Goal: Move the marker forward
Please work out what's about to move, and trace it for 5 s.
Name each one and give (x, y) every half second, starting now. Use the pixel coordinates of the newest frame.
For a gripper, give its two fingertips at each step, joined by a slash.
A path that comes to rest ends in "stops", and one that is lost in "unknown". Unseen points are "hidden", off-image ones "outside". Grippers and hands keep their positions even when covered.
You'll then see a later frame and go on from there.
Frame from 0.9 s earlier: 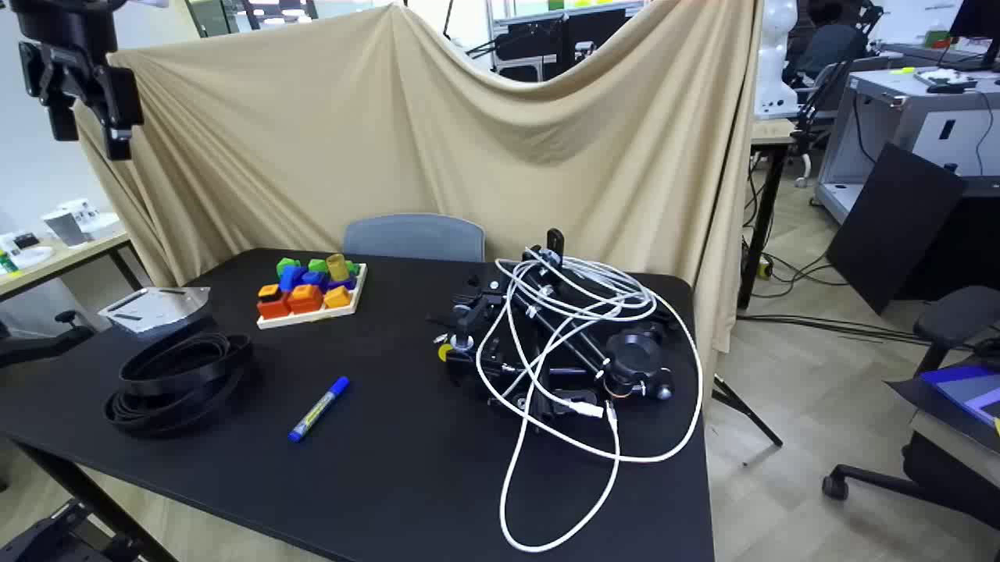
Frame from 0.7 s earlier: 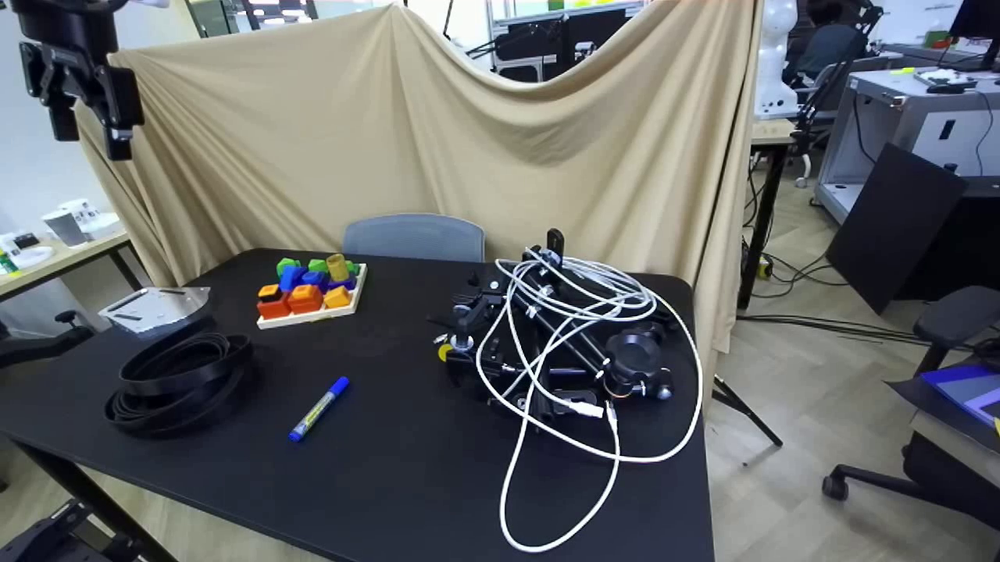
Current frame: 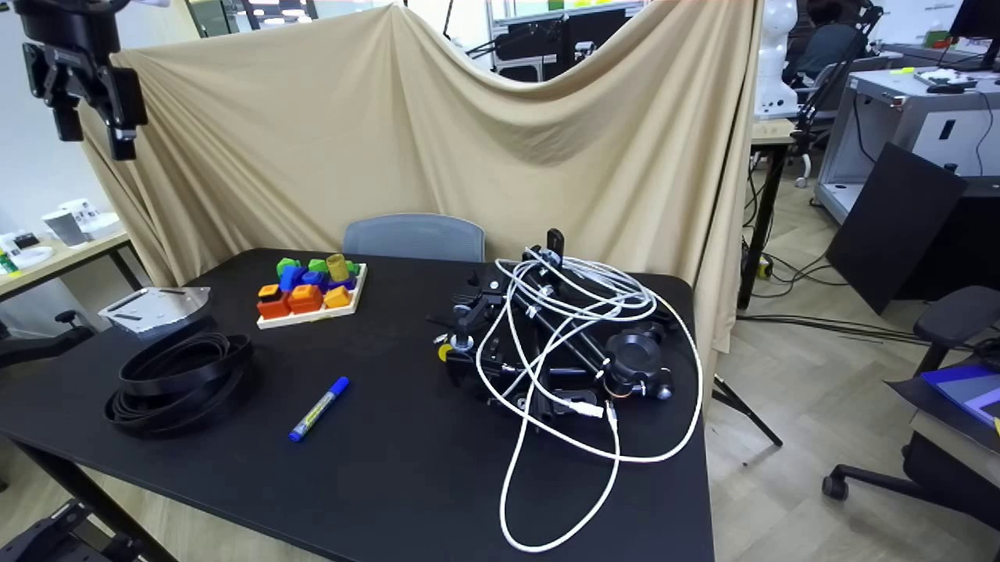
black robot gripper: (70, 139)/(125, 158) (144, 187)/(196, 195) (173, 270)/(223, 272) (175, 298)/(225, 301) (196, 312)/(247, 314) (231, 361)/(288, 362) (248, 383)/(305, 385) (263, 380)/(319, 383) (270, 398)/(330, 406) (279, 407)/(334, 416) (298, 414)/(328, 420)

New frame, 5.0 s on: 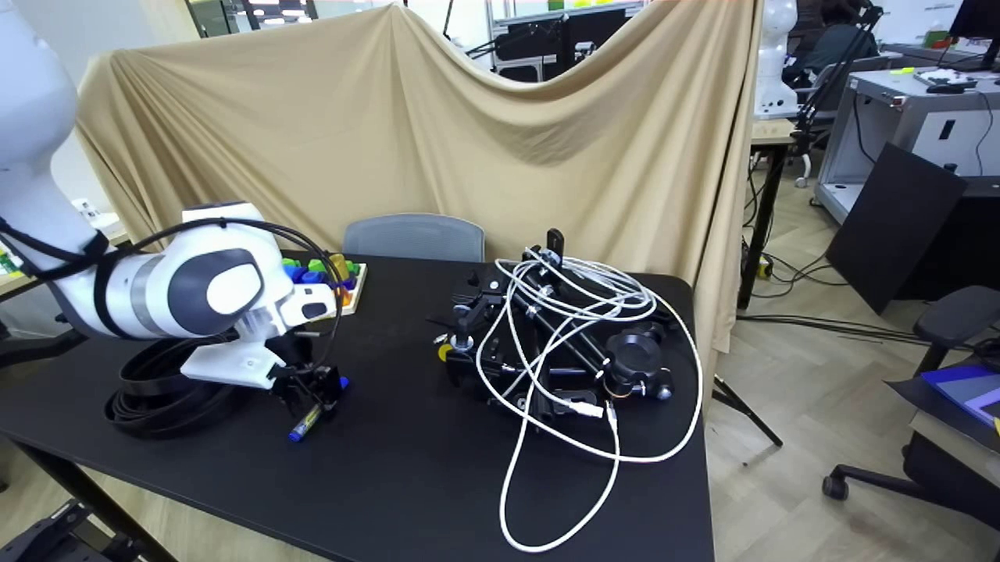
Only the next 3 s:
blue marker: (319, 409) (314, 406) (321, 376) (329, 347) (344, 348) (354, 357) (362, 359)
black robot gripper: (298, 414)/(328, 420) (307, 406)/(321, 413) (315, 375)/(327, 382) (323, 345)/(334, 351) (339, 347)/(350, 351) (347, 357)/(360, 362) (348, 359)/(372, 365)

